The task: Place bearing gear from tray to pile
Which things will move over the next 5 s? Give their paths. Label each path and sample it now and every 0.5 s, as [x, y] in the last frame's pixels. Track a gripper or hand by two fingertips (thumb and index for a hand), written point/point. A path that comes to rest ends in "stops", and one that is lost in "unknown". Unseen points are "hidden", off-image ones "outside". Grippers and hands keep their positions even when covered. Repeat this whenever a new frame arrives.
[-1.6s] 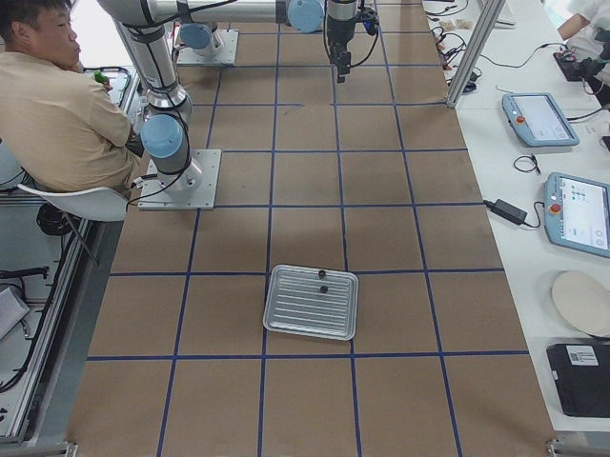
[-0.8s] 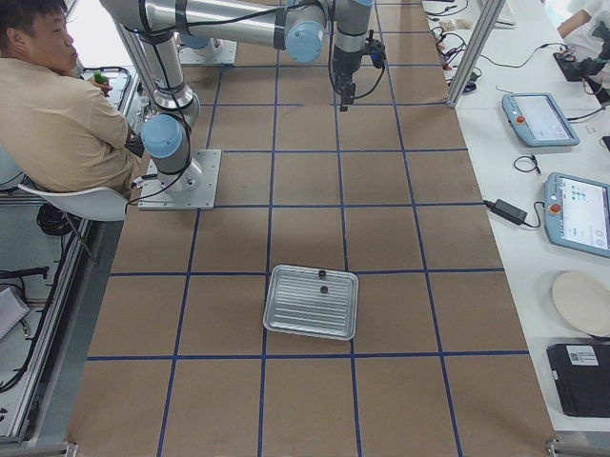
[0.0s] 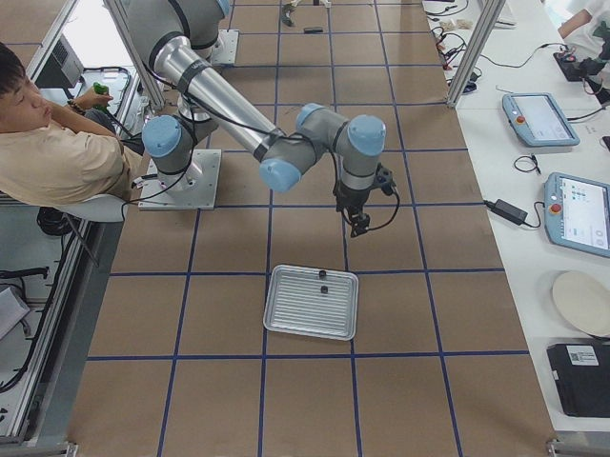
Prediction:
hand on the right: outside outside outside outside outside [40, 74]/[42, 66] [59, 81]/[61, 72] [76, 86]/[79, 77] [55, 67]/[53, 59] [48, 70]/[48, 59] [49, 74]/[51, 61]
robot's right gripper: [340, 211]/[354, 235] [327, 261]/[342, 285] [322, 271]/[339, 295] [321, 274]/[336, 295] [320, 276]/[334, 295] [320, 277]/[333, 294] [318, 279]/[331, 297] [316, 282]/[327, 300] [316, 282]/[327, 298] [317, 282]/[327, 297] [320, 285]/[325, 294]

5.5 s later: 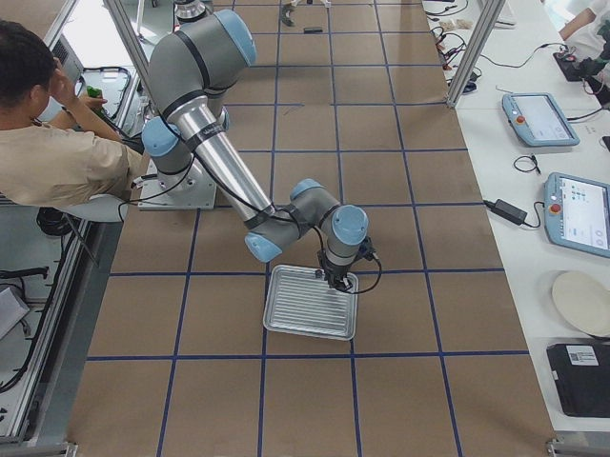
small black bearing gear: [333, 285] [331, 213] [327, 144] [304, 104] [302, 101] [300, 99] hidden hidden hidden hidden [299, 98]
hand on the right: [51, 73]/[53, 60] [51, 72]/[52, 59] [50, 72]/[51, 58] [49, 75]/[51, 62] [48, 76]/[50, 63] [48, 77]/[50, 64] [55, 81]/[58, 69] [71, 87]/[74, 77] [77, 90]/[81, 81] stops
robot's left gripper: outside/[309, 6] outside/[307, 6] outside/[307, 6] outside/[309, 7] outside/[310, 7] outside/[311, 9] [308, 16]/[309, 28] [306, 52]/[303, 65] [304, 71]/[299, 84] [303, 82]/[297, 96] [301, 87]/[296, 100]
robot's right gripper: [327, 280]/[332, 286] [335, 216]/[338, 222] [325, 141]/[327, 146] [303, 101]/[303, 105] [298, 91]/[296, 96] [309, 88]/[306, 102] [324, 110]/[330, 127] [328, 158]/[344, 176] [314, 212]/[336, 229] [308, 254]/[336, 265] [309, 268]/[337, 274]

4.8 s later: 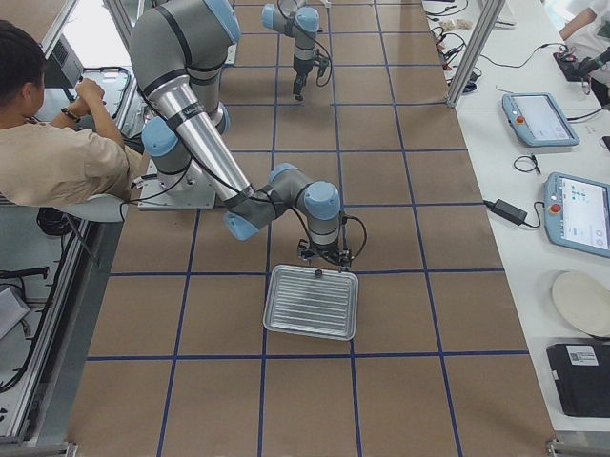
small black bearing gear: [299, 98] [298, 98] [307, 79] [316, 59] [325, 38] hidden hidden hidden hidden hidden hidden
small black bearing gear: [318, 273] [318, 273] [318, 273] [318, 273] [318, 273] [320, 268] [321, 262] [327, 204] [327, 147] [316, 103] [306, 94]
robot's left gripper: [302, 86]/[296, 99] [300, 89]/[295, 100] [298, 96]/[296, 100] [305, 88]/[304, 92] [323, 43]/[322, 46] [319, 13]/[319, 16] [311, 11]/[311, 14] [311, 16]/[310, 18] [310, 15]/[310, 19] [318, 6]/[317, 16] [325, 7]/[324, 17]
robot's right gripper: [311, 264]/[339, 270] [306, 272]/[334, 279] [305, 272]/[332, 279] [307, 273]/[328, 278] [308, 273]/[326, 278] [313, 275]/[320, 277] [315, 265]/[322, 268] [328, 204]/[334, 208] [322, 138]/[326, 141] [312, 97]/[314, 101] [305, 88]/[306, 93]

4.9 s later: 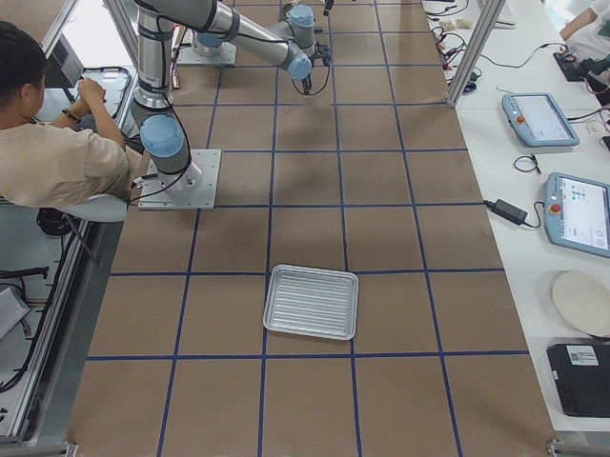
robot's left gripper: [325, 6]/[323, 17] [327, 11]/[326, 22] [327, 31]/[325, 43] [318, 60]/[317, 73] [305, 82]/[304, 94] [300, 87]/[299, 99] [298, 93]/[298, 99] [307, 87]/[306, 90] [327, 48]/[327, 51] [325, 18]/[325, 21] [321, 13]/[320, 16]
robot's right gripper: [305, 88]/[306, 93] [322, 85]/[327, 100] [333, 68]/[341, 86] [329, 43]/[336, 61] [332, 61]/[335, 81] [331, 62]/[332, 82] [336, 60]/[336, 80] [335, 62]/[336, 82] stops

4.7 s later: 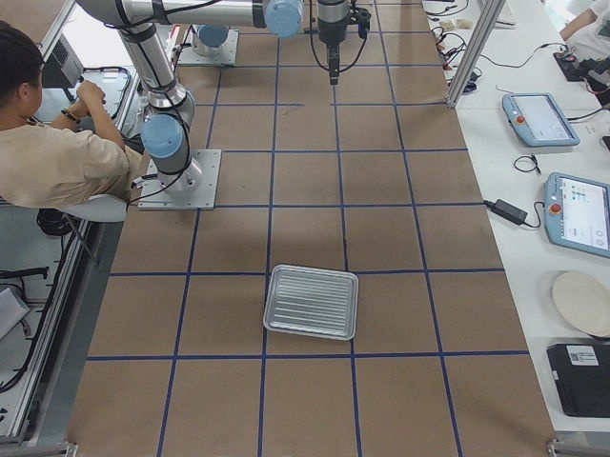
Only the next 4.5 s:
hand on the right: [78, 92]/[82, 84] [79, 92]/[82, 83] [79, 92]/[83, 83] [79, 92]/[83, 83] [80, 93]/[84, 84] [82, 91]/[86, 82] [86, 86]/[90, 77] stops
robot's left gripper: [323, 15]/[323, 18] [319, 12]/[319, 14] [316, 12]/[316, 15] [313, 16]/[313, 18] [311, 16]/[311, 18] [311, 15]/[310, 18] [314, 6]/[312, 15] outside/[324, 4] outside/[325, 2] outside/[314, 2]

